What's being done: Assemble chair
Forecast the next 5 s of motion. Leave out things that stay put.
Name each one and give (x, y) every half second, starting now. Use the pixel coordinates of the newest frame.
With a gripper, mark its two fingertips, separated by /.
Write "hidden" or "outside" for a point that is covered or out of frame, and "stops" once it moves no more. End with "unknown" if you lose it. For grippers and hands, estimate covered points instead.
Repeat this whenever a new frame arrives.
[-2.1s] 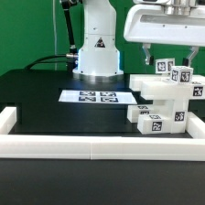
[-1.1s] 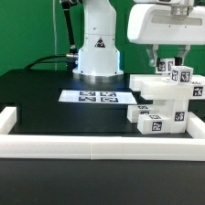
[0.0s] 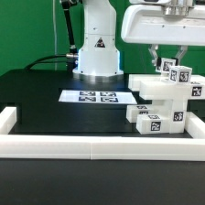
gripper: (160, 65)/(172, 66) (160, 65)/(173, 66) (160, 65)/(173, 66) (161, 65)/(173, 67) (156, 64)/(186, 67) (155, 65)/(185, 66) (153, 64)/(179, 64) (157, 64)/(173, 63) (159, 64)/(171, 64) (159, 64)/(172, 64) (159, 64)/(172, 65)

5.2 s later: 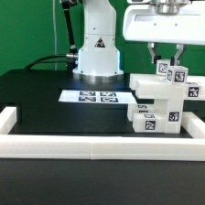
white cube nut with markers: (164, 68) (167, 67) (169, 67) stops
gripper: (160, 64)/(172, 65) (163, 64)/(174, 65) (159, 63)/(181, 66) (157, 64)/(187, 66) (157, 64)/(187, 65) (157, 65)/(185, 64) (163, 65)/(177, 64) (164, 65)/(176, 65) (165, 65)/(178, 65) (164, 65)/(179, 66) (158, 64)/(187, 66)

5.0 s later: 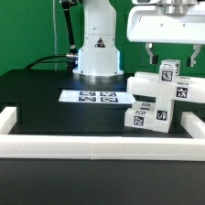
gripper: (158, 64)/(187, 66) (158, 65)/(189, 65) (158, 65)/(186, 64) (161, 65)/(182, 64) (166, 65)/(176, 64) (165, 65)/(177, 65) (165, 65)/(178, 65) (165, 64)/(179, 65) (166, 64)/(179, 65) (159, 63)/(189, 65) (159, 64)/(190, 65)

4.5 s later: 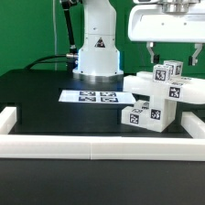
gripper: (159, 63)/(189, 65) (159, 64)/(190, 65) (159, 65)/(187, 64) (164, 65)/(181, 65) (166, 65)/(179, 65) (166, 65)/(180, 65) (167, 65)/(180, 66) (168, 65)/(179, 66) (170, 65)/(178, 66) (169, 65)/(181, 66) (164, 64)/(191, 66)

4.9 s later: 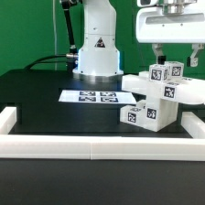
gripper: (165, 64)/(189, 66) (162, 66)/(192, 66) (160, 66)/(191, 66) (165, 67)/(185, 66) (169, 66)/(182, 66) (168, 66)/(182, 66) (169, 66)/(182, 66) (170, 66)/(182, 66) (172, 66)/(181, 67) (174, 66)/(181, 67) (174, 65)/(185, 67)

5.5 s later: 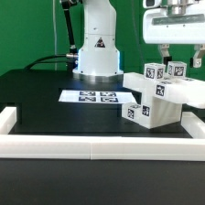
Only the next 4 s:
white chair assembly: (161, 95) (161, 95) (161, 95) (161, 95) (161, 95) (161, 95) (162, 95) (163, 94) (164, 93)
gripper: (170, 65)/(194, 66) (167, 65)/(196, 66) (165, 66)/(196, 65) (165, 66)/(195, 65) (173, 66)/(187, 65) (173, 66)/(187, 66) (175, 66)/(187, 66) (177, 65)/(187, 66) (178, 65)/(187, 66)

